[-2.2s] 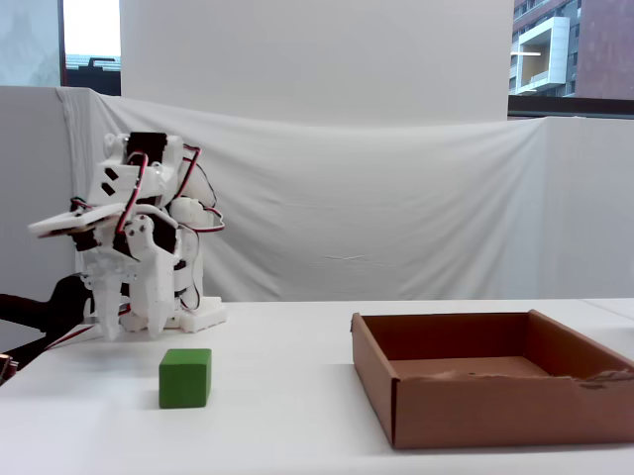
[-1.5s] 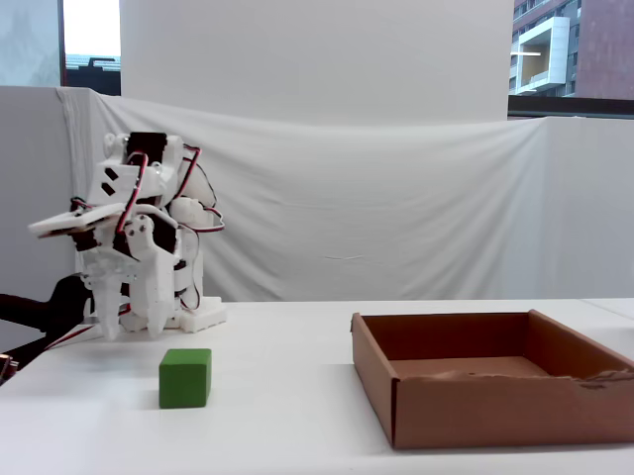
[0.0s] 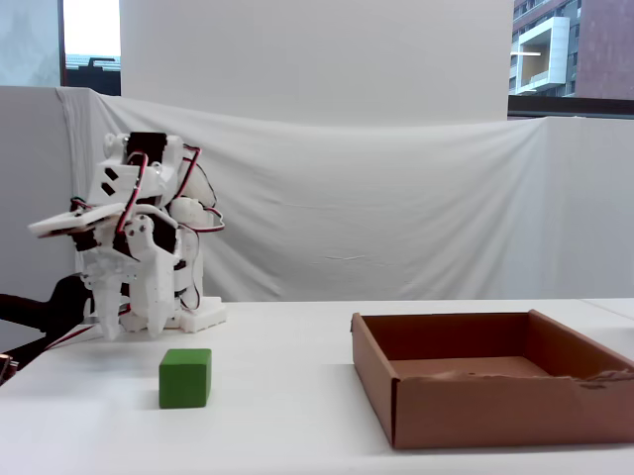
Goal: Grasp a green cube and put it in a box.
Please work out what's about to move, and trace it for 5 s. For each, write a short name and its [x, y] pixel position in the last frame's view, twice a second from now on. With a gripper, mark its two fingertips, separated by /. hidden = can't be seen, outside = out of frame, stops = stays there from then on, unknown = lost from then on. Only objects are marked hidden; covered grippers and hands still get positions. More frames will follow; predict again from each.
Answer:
gripper: [111, 339]/[155, 336] [111, 339]/[155, 336] [110, 341]/[164, 336] [109, 320]/[173, 313] [110, 322]/[180, 317] [112, 332]/[187, 328] [128, 345]/[204, 341] [137, 364]/[212, 360] [145, 378]/[219, 376] [152, 378]/[218, 377] [163, 378]/[218, 378]

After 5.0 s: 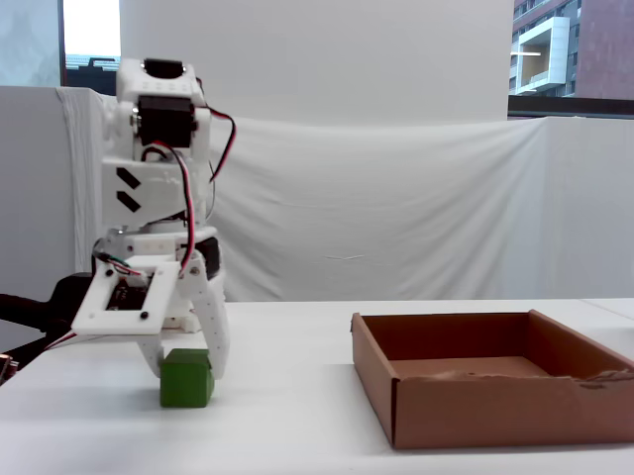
green cube: [187, 378] [185, 369] [187, 348] [215, 306] [273, 277] [343, 259] [390, 289] [405, 310] [421, 322] [418, 340] [413, 356]
gripper: [163, 378]/[218, 378] [162, 369]/[215, 371] [162, 349]/[216, 350] [190, 309]/[246, 306] [249, 281]/[303, 275] [319, 262]/[369, 256] [368, 295]/[417, 285] [379, 316]/[430, 306] [393, 328]/[446, 316] [391, 343]/[443, 334] [388, 353]/[438, 347]

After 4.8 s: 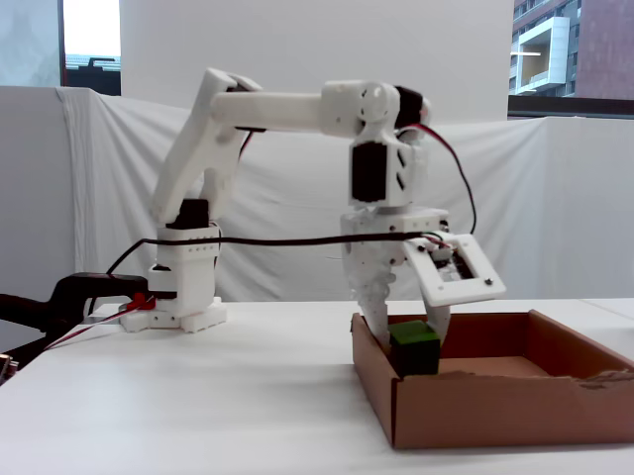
green cube: [414, 349] [412, 365] stops
gripper: [387, 350]/[438, 343] [389, 357]/[439, 352] [378, 337]/[429, 332] [340, 299]/[394, 293] [253, 278]/[310, 272] [179, 307]/[231, 303] [135, 336]/[185, 332] [113, 356]/[163, 355] [111, 354]/[157, 353] [108, 349]/[150, 347] [101, 341]/[141, 340]

